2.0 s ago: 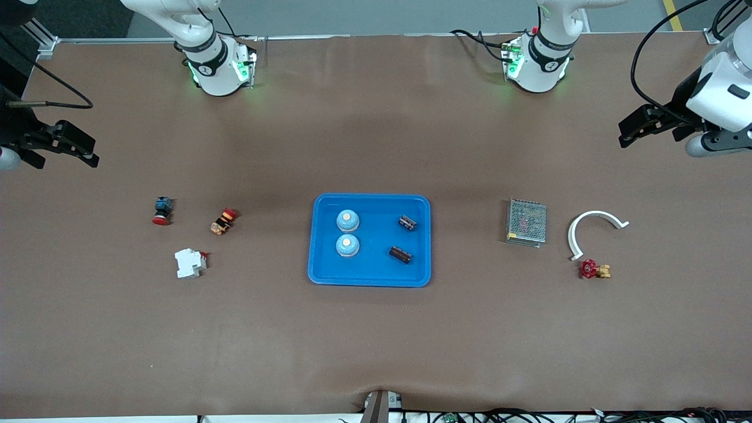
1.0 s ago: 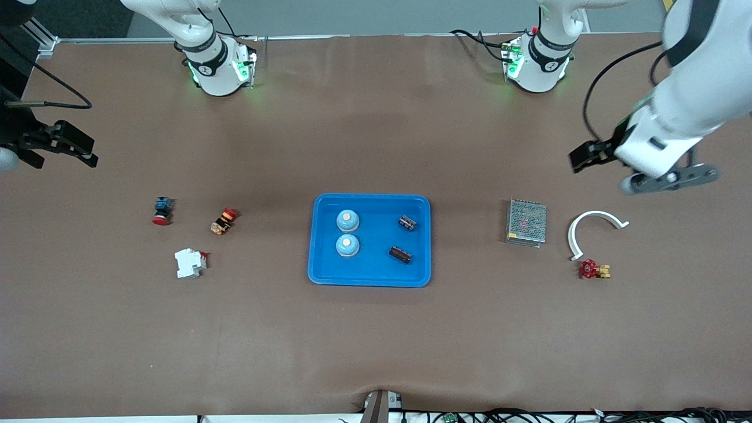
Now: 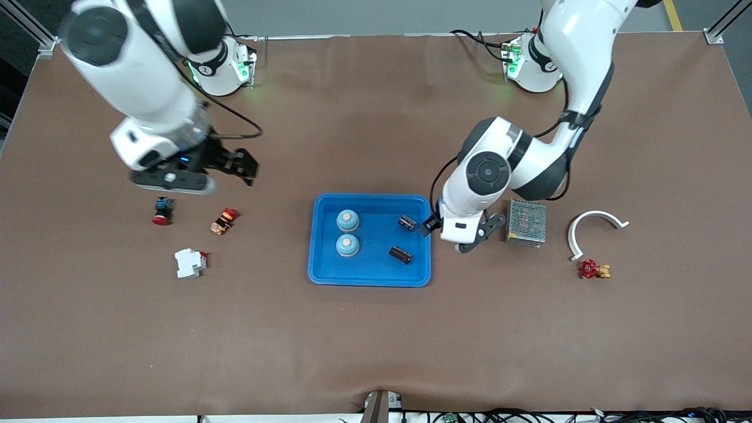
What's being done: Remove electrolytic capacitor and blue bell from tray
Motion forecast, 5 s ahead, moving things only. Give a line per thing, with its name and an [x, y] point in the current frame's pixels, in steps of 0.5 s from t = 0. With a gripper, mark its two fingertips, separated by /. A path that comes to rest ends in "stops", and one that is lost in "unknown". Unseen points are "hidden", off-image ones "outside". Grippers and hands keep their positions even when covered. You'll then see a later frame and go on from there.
robot's left gripper: [428, 228]/[454, 209] [404, 236]/[419, 218] [402, 233]/[414, 218] [404, 230]/[410, 222] [428, 238]/[435, 229] [500, 235]/[509, 227] [553, 222]/[562, 215] [603, 227]/[614, 220] [599, 238]/[609, 232] [594, 243]/[605, 237] [595, 250]/[621, 237]
robot's right gripper: [204, 177]/[246, 181] [277, 209]/[314, 210] [305, 227]/[340, 225] [322, 232]/[355, 229] [323, 238]/[356, 236] [325, 246]/[357, 243] [325, 248]/[357, 245] [328, 248]/[359, 245] [333, 247]/[363, 243] stops

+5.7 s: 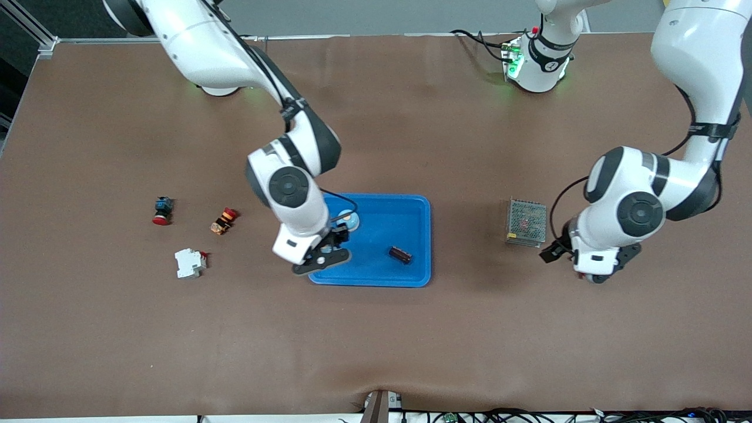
blue bell: hidden hidden hidden hidden [133, 273] [141, 271] [149, 268] [154, 266] stops
robot's left gripper: [548, 253]/[573, 231] [481, 258]/[502, 232] [414, 256]/[434, 232] [399, 262]/[414, 243] [394, 263]/[406, 246] [396, 260]/[402, 253] [424, 266]/[431, 258] [477, 238]/[485, 230] [531, 207]/[540, 200] [569, 196]/[578, 191] [584, 200]/[593, 195]
robot's right gripper: [314, 253]/[337, 246] [227, 272]/[249, 256] [157, 286]/[175, 263] [128, 286]/[139, 262] [125, 287]/[132, 263] [140, 281]/[146, 259] [146, 278]/[152, 256] [148, 277]/[154, 256] [150, 276]/[156, 255] [148, 281]/[157, 251] [131, 285]/[143, 253]

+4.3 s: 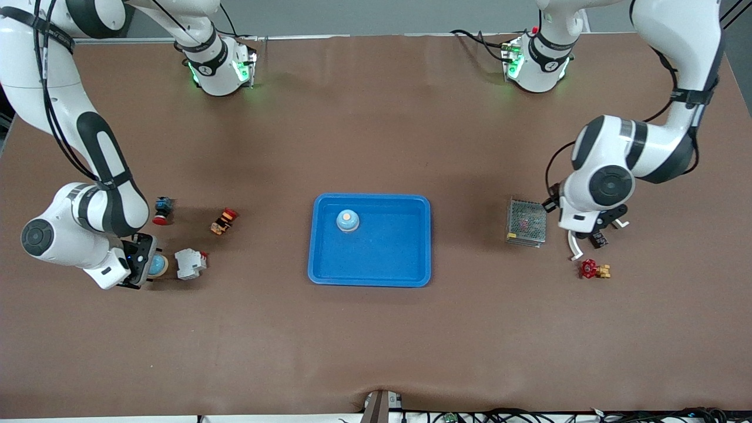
robot's left gripper: [555, 198]/[564, 192] [585, 197]/[594, 192] [578, 202]/[587, 197] [573, 204]/[588, 196] [575, 216]/[605, 202] [602, 235]/[638, 219] [632, 225]/[676, 209] [632, 205]/[679, 190] [632, 177]/[678, 161] [644, 160]/[689, 145] [635, 158]/[682, 145]
robot's right gripper: [148, 279]/[156, 252] [141, 285]/[151, 254] [124, 275]/[142, 242] [150, 249]/[176, 219] [203, 230]/[236, 210] [259, 212]/[296, 204] [311, 212]/[345, 211] [321, 217]/[353, 218] [332, 217]/[362, 217] [329, 219]/[359, 219] [330, 222]/[359, 222]

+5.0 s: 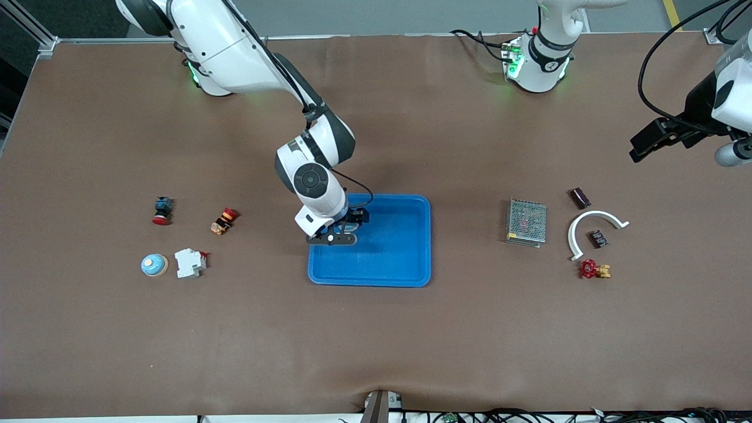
blue bell: [348, 220] [348, 220] [348, 220] [348, 220] hidden [207, 232] [178, 228] [184, 226] [190, 223] stops
robot's left gripper: [635, 158]/[681, 145] [641, 150]/[690, 141] [642, 146]/[691, 137] [637, 149]/[686, 141] [635, 151]/[684, 143] [634, 150]/[682, 143] [631, 149]/[680, 142] [626, 147]/[675, 143] stops
robot's right gripper: [330, 222]/[359, 222] [330, 223]/[360, 223] [337, 224]/[356, 224] [333, 224]/[353, 224] [268, 232]/[290, 225] [189, 238]/[210, 223] [165, 242]/[182, 225] [170, 240]/[184, 223] [183, 232]/[197, 216] stops

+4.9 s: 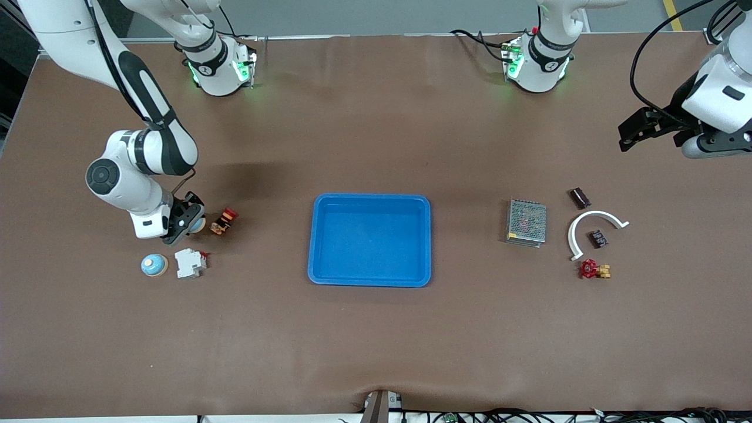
robot's right gripper: [186, 232]/[200, 216] [187, 232]/[200, 216] [186, 233]/[202, 214] [176, 236]/[196, 211] [134, 216]/[167, 190] [107, 193]/[151, 178] [40, 186]/[86, 179] [22, 161]/[71, 161] [39, 158]/[86, 158] [27, 157]/[76, 157] [21, 158]/[71, 159]

